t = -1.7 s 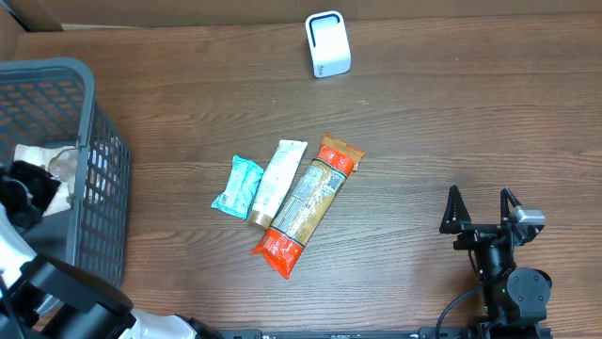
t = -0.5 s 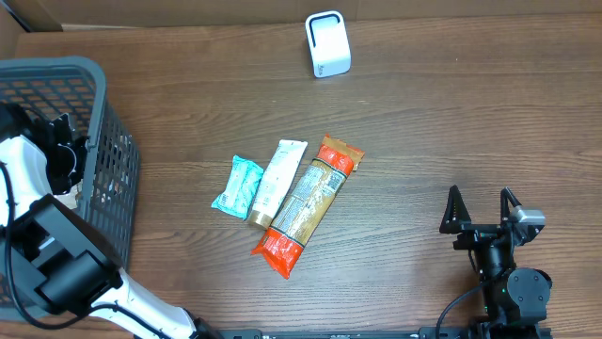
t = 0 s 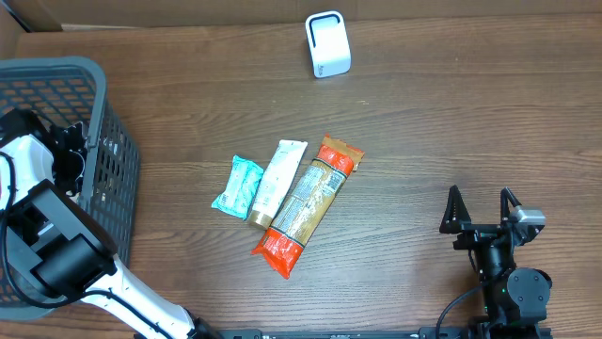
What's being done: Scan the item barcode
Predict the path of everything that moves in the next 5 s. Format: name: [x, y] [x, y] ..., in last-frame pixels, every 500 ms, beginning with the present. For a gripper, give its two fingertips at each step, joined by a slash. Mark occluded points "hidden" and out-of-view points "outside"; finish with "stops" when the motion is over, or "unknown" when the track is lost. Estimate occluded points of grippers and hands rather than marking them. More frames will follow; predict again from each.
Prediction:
beige and brown snack pouch: [64, 174] [64, 164] [29, 123] [120, 110] [245, 107] [341, 121] [393, 158] [389, 168] stops
robot's left gripper: [101, 180]/[115, 172] [91, 172]/[99, 167] [34, 125]/[43, 118] [5, 97]/[17, 89] [205, 80]/[216, 83] [339, 143]/[344, 148] [382, 175]/[385, 179] [371, 158]/[391, 187] [306, 75]/[354, 94] [132, 74]/[193, 62] [73, 139]/[136, 122]

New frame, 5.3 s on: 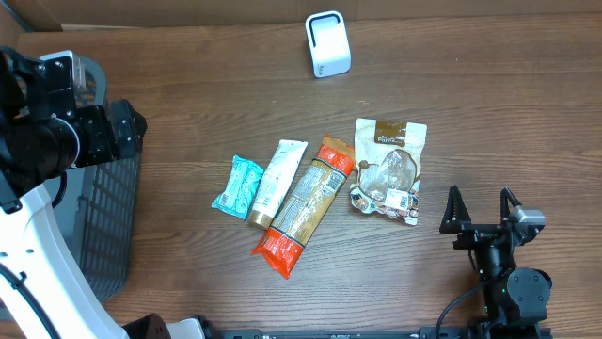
robot's right gripper: [453, 189]/[502, 191] [453, 189]/[502, 191] [453, 189]/[502, 191] [453, 189]/[502, 191] [449, 188]/[499, 186] [433, 175]/[482, 165] [412, 139]/[454, 138] [378, 172]/[419, 172] [343, 204]/[383, 182] [346, 208]/[378, 181] [353, 201]/[384, 177]

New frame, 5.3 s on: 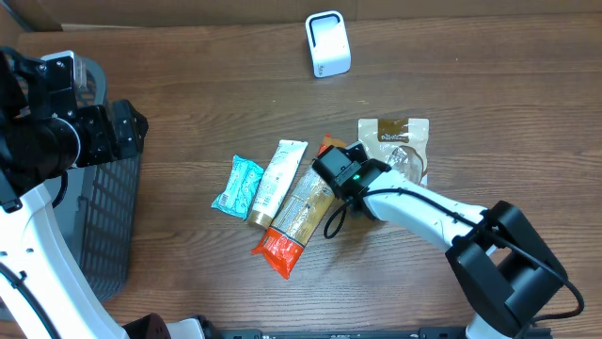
beige and brown snack pouch: [393, 169] [458, 204] [469, 213] [472, 213] [470, 211] [467, 206] [463, 179] [463, 178] [463, 178] [463, 178] [457, 188]
robot's right gripper: [370, 198]/[392, 185] [417, 213]/[421, 212] [408, 183]/[443, 184] [492, 198]/[531, 221] [487, 235]/[521, 259] [465, 213]/[487, 244] [440, 172]/[453, 200] [452, 113]/[494, 120] [467, 135]/[505, 143] [468, 133]/[506, 145] [469, 148]/[496, 164]

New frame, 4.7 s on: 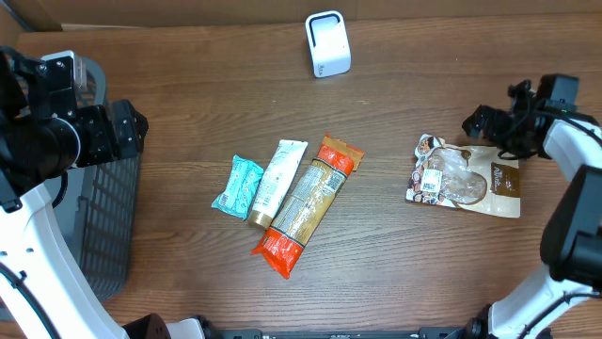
beige and brown snack pouch: [463, 178] [453, 195] [448, 198] [442, 201] [406, 218] [401, 218] [406, 215] [404, 214] [381, 218] [369, 221] [367, 186]
robot's right gripper: [464, 130]/[500, 142] [471, 173]/[497, 195] [457, 167]/[482, 182] [438, 174]/[454, 180] [409, 193]/[413, 195] [408, 191]/[408, 191] [426, 161]/[426, 161] [406, 186]/[406, 186] [360, 211]/[385, 204] [368, 218]/[371, 217] [358, 177]/[359, 177]

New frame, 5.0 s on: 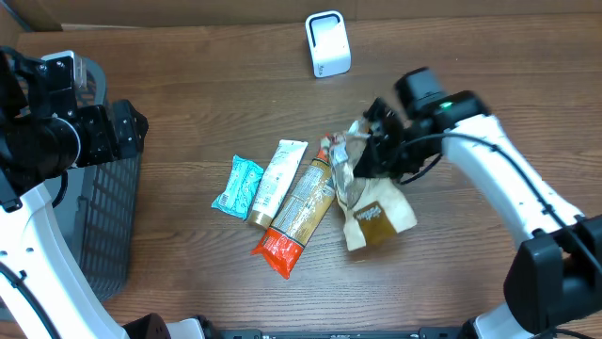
beige and brown snack pouch: [367, 186] [362, 164] [357, 126] [352, 68] [354, 34] [358, 34] [358, 35] hidden [447, 73] [461, 96] [484, 134]
robot's right gripper: [358, 177]/[359, 177] [350, 153]/[350, 153] [351, 128]/[351, 128] [361, 30]/[361, 30] [350, 12]/[350, 12] [351, 27]/[351, 27] [355, 29]/[355, 29] [353, 50]/[353, 50] [391, 48]/[391, 48] [479, 92]/[479, 92] [494, 131]/[495, 131]

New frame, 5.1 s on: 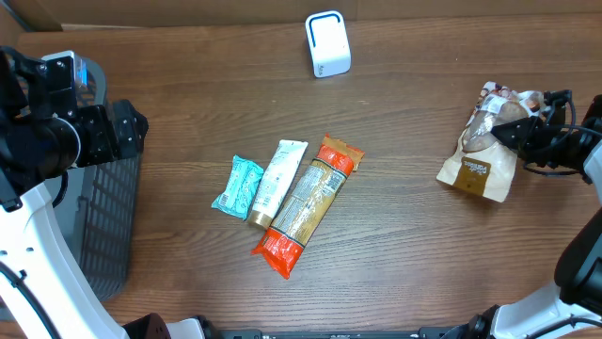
beige and brown snack pouch: [489, 141] [478, 149] [473, 152] stops
orange spaghetti packet: [309, 206] [309, 206] [309, 206] [309, 206] [309, 206] [312, 206] [332, 205] [349, 204] stops
robot's right gripper: [491, 133]/[494, 134] [499, 126]/[512, 142] [470, 115]/[492, 133] [337, 149]/[363, 139] [301, 160]/[326, 151] [307, 176]/[333, 169] [355, 171]/[383, 167] [346, 162]/[374, 160] [314, 223]/[338, 206] [313, 239]/[344, 227] [342, 225]/[376, 220]

